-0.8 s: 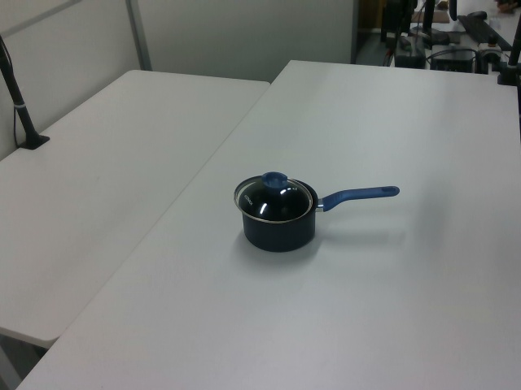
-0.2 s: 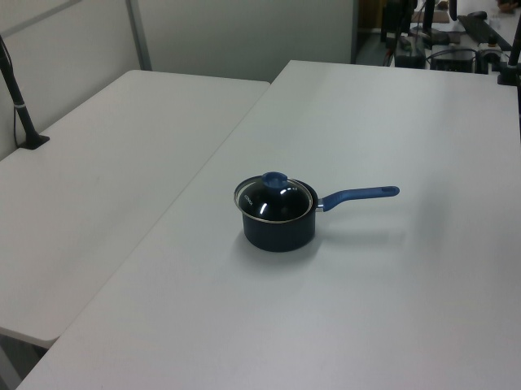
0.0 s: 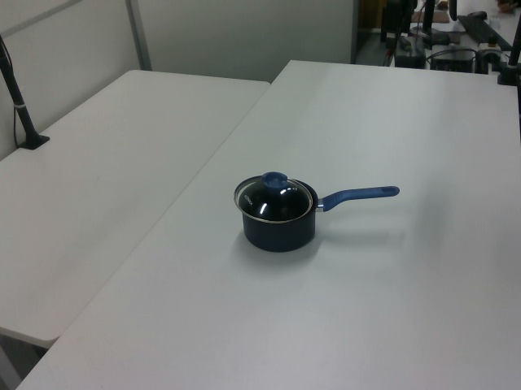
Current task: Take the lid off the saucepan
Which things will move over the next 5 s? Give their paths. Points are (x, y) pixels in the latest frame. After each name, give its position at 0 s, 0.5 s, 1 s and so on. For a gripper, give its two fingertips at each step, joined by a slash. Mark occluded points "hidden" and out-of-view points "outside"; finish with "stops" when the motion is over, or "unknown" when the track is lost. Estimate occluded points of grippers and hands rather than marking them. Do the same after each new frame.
glass lid with blue knob: (274, 197) (274, 197) (274, 197) (274, 197) (274, 197) (274, 197) (271, 195) (271, 173) (340, 133) (376, 154) (382, 173)
gripper: (404, 33)/(391, 48) (404, 33)/(391, 49) (386, 54)/(371, 66) (339, 106)/(307, 112) (304, 164)/(265, 163) (294, 189)/(256, 187) (283, 193)/(259, 192) (279, 171)/(256, 171) (344, 121)/(329, 131) (382, 142)/(374, 153) (388, 159)/(380, 172)

